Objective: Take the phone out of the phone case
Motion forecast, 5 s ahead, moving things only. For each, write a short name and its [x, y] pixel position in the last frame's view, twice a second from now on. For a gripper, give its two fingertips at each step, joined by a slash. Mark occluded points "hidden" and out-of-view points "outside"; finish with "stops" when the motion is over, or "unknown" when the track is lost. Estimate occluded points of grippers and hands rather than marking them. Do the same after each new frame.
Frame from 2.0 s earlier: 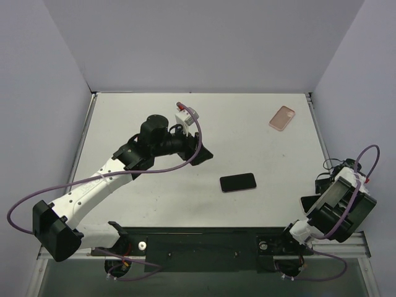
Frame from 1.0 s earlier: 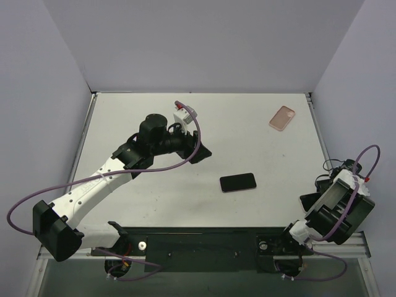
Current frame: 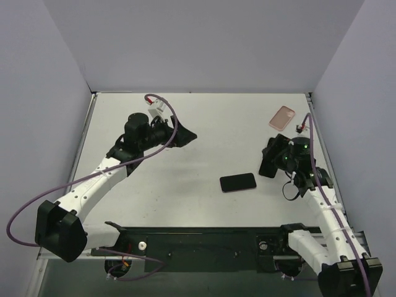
black smartphone: [270, 158] [219, 163] [211, 165] [212, 166] [202, 158] [196, 140] [191, 132] [194, 134] [207, 150] [200, 172] [198, 173]
beige phone case: [270, 158] [219, 163] [211, 165] [212, 166] [202, 158] [196, 141] [191, 133] [194, 135] [207, 150] [200, 172] [198, 173]
robot's left gripper: [184, 135]/[196, 135] [189, 143]/[194, 138] [197, 154]/[204, 151] [205, 151]/[206, 151] [190, 146]/[191, 146] [181, 130]/[181, 129] [176, 126]/[176, 125] [182, 139]/[181, 130] [166, 146]/[179, 149] [191, 165]/[195, 176] [193, 167]/[198, 175]
robot's right gripper: [266, 151]/[281, 158] [209, 160]/[225, 158] [200, 163]/[217, 159] [202, 164]/[219, 160] [214, 155]/[226, 158] [207, 150]/[217, 157] [200, 142]/[207, 148] [199, 140]/[200, 141] [214, 152]/[216, 152] [212, 171]/[213, 171] [211, 171]/[212, 171]

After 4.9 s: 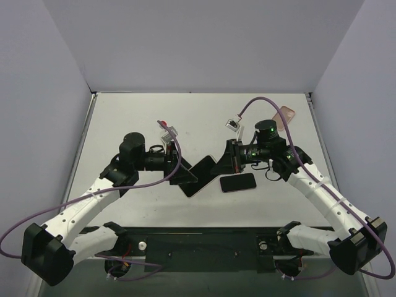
black smartphone: [199, 176] [198, 161] [192, 148] [188, 140] [187, 140] [199, 143] [213, 141] [213, 138] [218, 135] stops
beige phone case: [199, 176] [198, 161] [192, 148] [188, 140] [187, 140] [199, 143] [213, 141] [213, 138] [218, 135] stops
robot's left gripper: [195, 169]/[198, 178] [199, 178]/[199, 180] [196, 163]/[197, 165] [194, 155]/[195, 155] [193, 156]/[195, 155] [174, 151]/[184, 147] [192, 151]/[196, 151] [198, 153]/[198, 153] [204, 154]/[204, 154] [210, 171]/[210, 171] [206, 165]/[204, 176]
robot's right gripper: [211, 172]/[212, 171] [207, 161]/[208, 160] [198, 147]/[202, 148] [193, 139]/[197, 140] [187, 129]/[188, 130] [207, 129]/[209, 130] [217, 128]/[219, 129] [218, 124]/[219, 125] [222, 119]/[222, 120] [208, 122]/[207, 123] [213, 119]/[213, 120]

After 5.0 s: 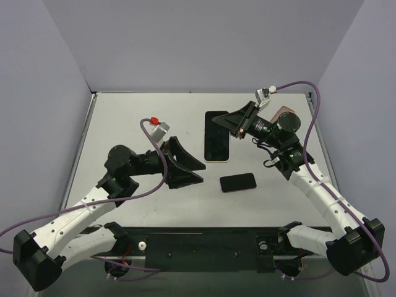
black smartphone: [217, 136] [217, 136] [217, 137] [214, 140] [210, 144] [211, 143] [218, 131] [218, 130] [217, 132] [216, 133] [215, 136]
beige phone case: [217, 137] [217, 137] [217, 137] [214, 140] [210, 144] [211, 143] [218, 131] [218, 130] [217, 132] [216, 134] [215, 137]
robot's left gripper: [205, 166]/[204, 177] [211, 160]/[211, 162] [213, 160]/[213, 160] [212, 167]/[212, 168] [210, 171]/[209, 174] [211, 160]/[211, 161] [204, 160]/[204, 166] [208, 151]/[206, 153] [213, 150]/[211, 152] [215, 154]/[214, 154] [215, 158]/[214, 159]
robot's right gripper: [213, 119]/[213, 120] [213, 119]/[214, 120] [213, 119]/[214, 120] [209, 123]/[209, 124] [200, 126]/[200, 127] [199, 126]/[199, 128] [214, 109]/[214, 112] [212, 111]/[212, 113] [211, 114]/[211, 116] [210, 115]/[210, 117] [206, 118]/[206, 121]

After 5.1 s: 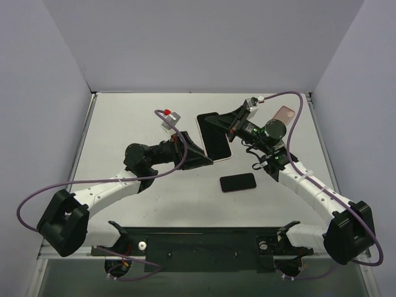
black smartphone: [214, 137] [211, 138] [211, 137] [210, 136] [210, 133] [215, 133] [219, 135] [221, 136] [220, 141] [212, 146] [200, 146]
beige phone case: [214, 137] [211, 139] [211, 137] [210, 136] [210, 134] [215, 133] [219, 136] [221, 137] [220, 141] [212, 146] [200, 146]
robot's left gripper: [215, 159]/[214, 161] [214, 161]/[213, 163] [213, 160]/[213, 163] [213, 159]/[213, 161] [206, 157]/[207, 158] [199, 156]/[204, 158] [203, 145]/[203, 144] [212, 152]/[211, 149] [197, 143]/[202, 140] [207, 134]/[207, 133] [193, 131]/[193, 130]
robot's right gripper: [204, 119]/[204, 121] [201, 120]/[200, 123] [201, 118]/[200, 121] [202, 115]/[201, 118] [202, 117]/[202, 120] [213, 111]/[212, 114] [216, 117]/[216, 119] [218, 117]/[218, 120] [215, 122]/[216, 123] [206, 127]/[207, 128] [211, 138]/[218, 140]

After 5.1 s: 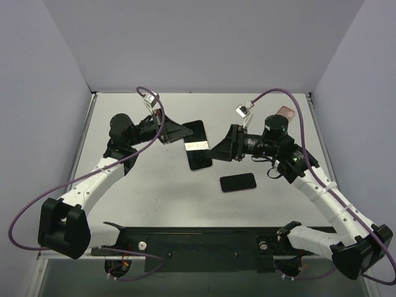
black smartphone: [197, 145] [196, 143] [194, 144] [188, 146] [183, 148] [183, 139] [184, 133] stops
beige phone case: [197, 145] [196, 143] [194, 144] [188, 146] [183, 148] [183, 139] [184, 134] stops
robot's left gripper: [192, 132]/[192, 131] [190, 129]/[190, 128] [189, 128]/[189, 128] [186, 130]/[185, 130] [185, 129]/[184, 129] [185, 124]/[184, 123] [178, 119]/[178, 118] [178, 121]/[178, 120] [182, 123]/[181, 122] [181, 121]/[181, 120] [179, 121]/[178, 120]
robot's right gripper: [207, 154]/[212, 153] [202, 169]/[203, 168] [201, 170]/[202, 169] [195, 175]/[196, 171] [192, 172]/[193, 168] [216, 149]/[231, 142] [203, 154]/[207, 157] [198, 151]/[201, 154] [198, 154]/[202, 156] [201, 152]/[205, 154] [202, 149]/[203, 150]

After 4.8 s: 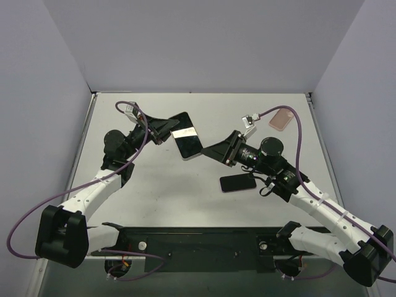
black smartphone: [186, 136] [186, 134] [186, 133] [186, 130] [191, 132] [200, 120] [196, 117] [199, 121] [204, 134] [224, 154] [236, 166]
beige phone case: [186, 136] [186, 134] [186, 134] [186, 131] [191, 133] [199, 121] [196, 118] [193, 117] [181, 117] [170, 129] [163, 137]
robot's left gripper: [179, 122]/[179, 121] [179, 120]/[178, 119] [179, 120]/[178, 118] [178, 117]/[177, 116] [185, 119]/[185, 118] [188, 127]/[187, 124] [194, 134]/[194, 134] [196, 136]/[196, 136] [186, 132]/[186, 132] [157, 141]/[157, 141] [163, 158]/[163, 158]
robot's right gripper: [202, 150]/[204, 151] [202, 150]/[204, 151] [204, 148]/[205, 149] [200, 144]/[201, 146] [197, 142]/[197, 142] [204, 129]/[204, 131] [201, 125]/[201, 127] [203, 126]/[203, 127] [209, 141]/[210, 142] [250, 159]/[252, 159] [243, 167]/[244, 167]

